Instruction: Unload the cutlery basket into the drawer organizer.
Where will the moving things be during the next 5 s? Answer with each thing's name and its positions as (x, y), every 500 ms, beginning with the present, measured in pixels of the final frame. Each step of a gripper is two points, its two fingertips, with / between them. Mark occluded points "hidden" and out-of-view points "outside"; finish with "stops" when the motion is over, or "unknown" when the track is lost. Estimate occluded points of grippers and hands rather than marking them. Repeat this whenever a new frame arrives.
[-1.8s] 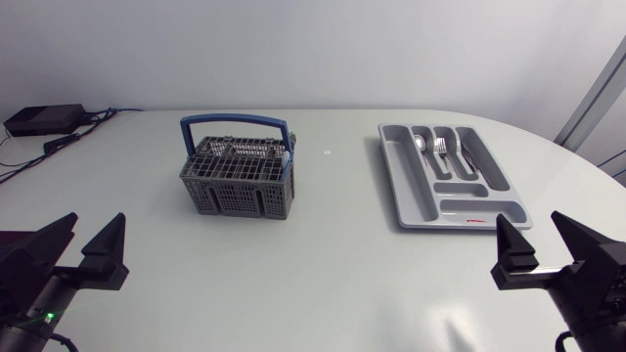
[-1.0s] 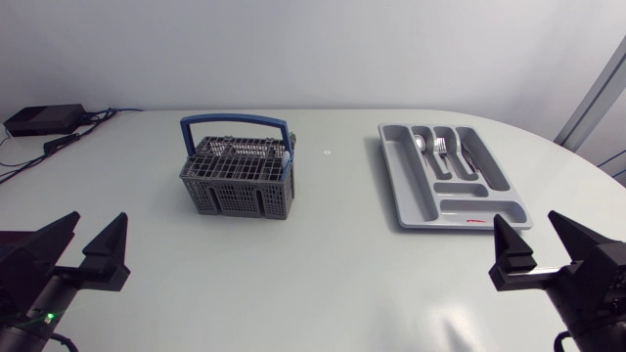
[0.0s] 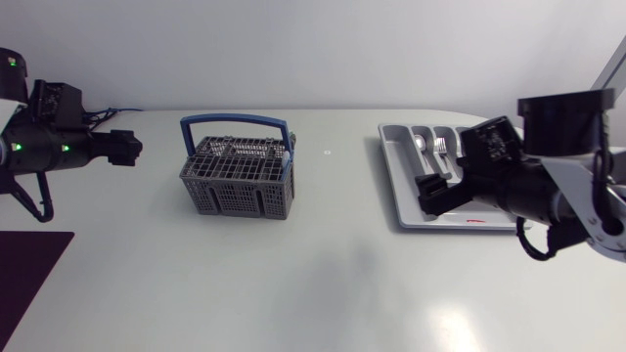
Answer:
gray cutlery basket with blue handle: (240, 176) (240, 176) (240, 176) (241, 176) (251, 178) (268, 200) (274, 217) (271, 225) stops
blue chopstick: (286, 183) (286, 183) (286, 183) (287, 182) (299, 185) (324, 208) (334, 228) (333, 240) stops
blue chopstick: (287, 175) (287, 175) (287, 175) (288, 175) (300, 177) (323, 198) (333, 217) (332, 229) stops
white plastic spoon: (286, 170) (286, 170) (286, 170) (287, 170) (299, 172) hidden hidden hidden (330, 221) stops
robot's left gripper: (108, 151)/(150, 154) (147, 149)/(174, 160) (166, 169)/(180, 177) (182, 171)/(191, 179) (198, 181)/(203, 188) (213, 219)/(216, 231) (215, 223)/(217, 240) (216, 218)/(219, 234) (203, 202)/(207, 220) (192, 216)/(200, 250) (194, 220)/(203, 258)
robot's right gripper: (413, 183)/(457, 164) (346, 151)/(380, 127) (289, 143)/(316, 121) (275, 139)/(293, 123) (287, 136)/(293, 131) (316, 162)/(321, 156) (318, 180)/(324, 173) (326, 197)/(343, 179) (361, 183)/(397, 147) (372, 220)/(406, 199) (344, 222)/(377, 203)

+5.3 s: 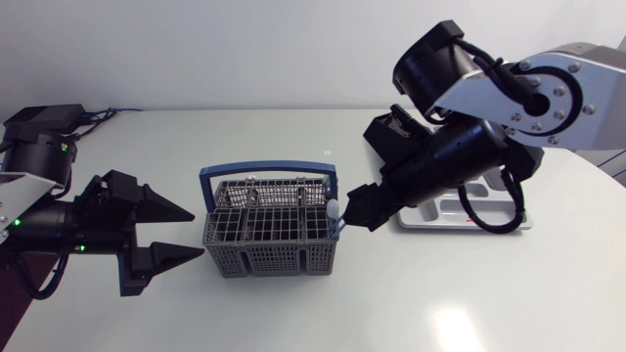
blue chopstick: (333, 240) (333, 240) (333, 240) (333, 240) (333, 240) (333, 240) (333, 240) (333, 240) (332, 239) (340, 230) (375, 201)
robot's left gripper: (197, 225)/(205, 264) (211, 215)/(220, 260) (219, 214)/(228, 260) (220, 216)/(229, 261) (221, 216)/(231, 261) (224, 211)/(235, 255) stops
robot's right gripper: (344, 224)/(369, 210) (344, 229)/(357, 220) (341, 226)/(348, 221) (342, 222)/(357, 210) (362, 244)/(376, 212) (352, 264)/(357, 231) (345, 251)/(348, 226) (337, 244)/(339, 230) (336, 236)/(336, 234) (341, 227)/(341, 227) (379, 197)/(379, 196)

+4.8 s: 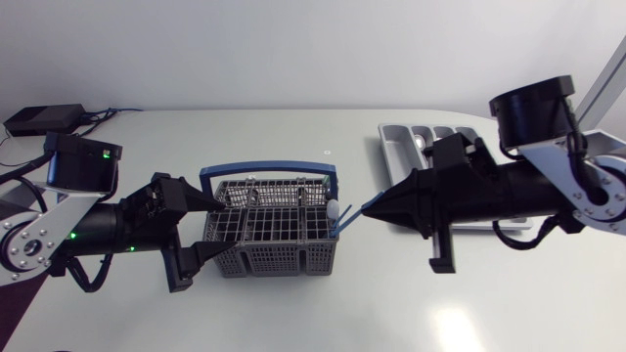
blue chopstick: (353, 218) (407, 175) (426, 167) (426, 168) (414, 177) (409, 184) (411, 184) (411, 184) hidden hidden hidden
robot's left gripper: (226, 214)/(237, 255) (223, 208)/(235, 251) (218, 210)/(230, 253) (212, 207)/(225, 251) (211, 207)/(224, 251) (209, 206)/(222, 251) (202, 209)/(217, 255) (200, 214)/(215, 260) stops
robot's right gripper: (361, 213)/(361, 212) (417, 169)/(417, 169) (444, 151)/(445, 151) (430, 153)/(431, 153) (412, 155)/(413, 155) (399, 153)/(417, 150) (382, 209)/(392, 184) (352, 232)/(358, 196) (337, 231)/(340, 213) (338, 225)/(338, 221) (346, 226)/(346, 225)

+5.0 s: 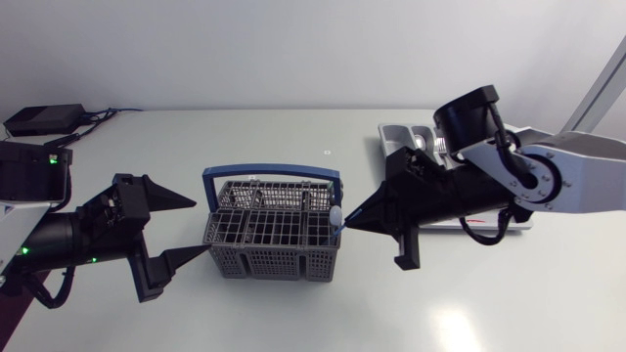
blue chopstick: (338, 231) (379, 187) (430, 154) (432, 160) (422, 173) (416, 180) (410, 184) (405, 187) stops
robot's right gripper: (346, 226)/(346, 225) (393, 177)/(393, 176) (453, 131)/(453, 131) (445, 150)/(445, 149) (421, 155)/(421, 155) (408, 156)/(418, 152) (405, 146)/(426, 133) (366, 194)/(383, 179) (340, 204)/(355, 193) (329, 217)/(343, 208) (331, 217)/(335, 214)

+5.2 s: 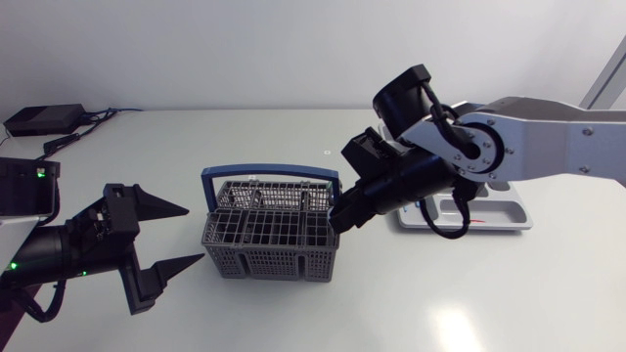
white plastic spoon: (329, 226) (367, 205) (406, 183) (444, 162) (466, 188) (475, 203) (478, 209) (480, 213) (483, 217) stops
robot's left gripper: (191, 218)/(206, 268) (191, 218)/(206, 268) (193, 219)/(208, 269) (194, 220)/(209, 270) (213, 232)/(225, 283) (213, 232)/(226, 283) (212, 232)/(225, 282) (200, 230)/(215, 276) (206, 254)/(217, 302) (218, 253)/(229, 298) (223, 236)/(235, 275)
robot's right gripper: (331, 219)/(333, 218) (338, 208)/(338, 207) (360, 193)/(360, 193) (446, 157)/(446, 157) (468, 181)/(468, 181) (476, 189)/(476, 189) (473, 210)/(475, 210) (442, 178)/(473, 165) (370, 182)/(397, 169) (334, 165)/(360, 156) (331, 188)/(353, 177)

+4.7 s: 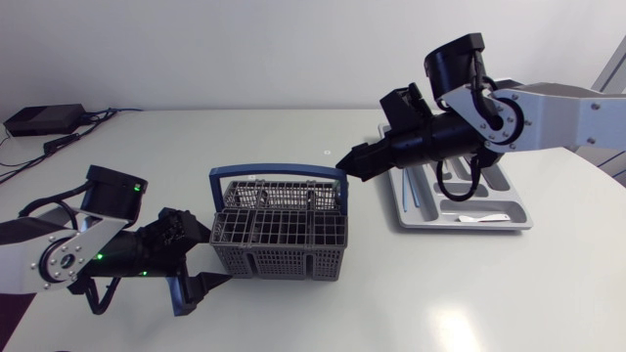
robot's left gripper: (221, 247)/(232, 289) (222, 225)/(235, 260) (198, 238)/(204, 261) (224, 270)/(225, 273) (232, 237)/(232, 238) (259, 200)/(260, 201) (226, 216)/(227, 218) (241, 283)/(241, 286) (248, 281)/(249, 284) (238, 258)/(238, 261) (237, 256)/(238, 259)
robot's right gripper: (334, 170)/(358, 161) (336, 186)/(359, 174) (379, 182)/(391, 176) (358, 198)/(359, 198) (349, 214)/(349, 214) (331, 243)/(331, 243) (348, 191)/(348, 191) (334, 160)/(334, 160) (319, 167)/(319, 167) (333, 184)/(333, 184) (338, 159)/(338, 159)

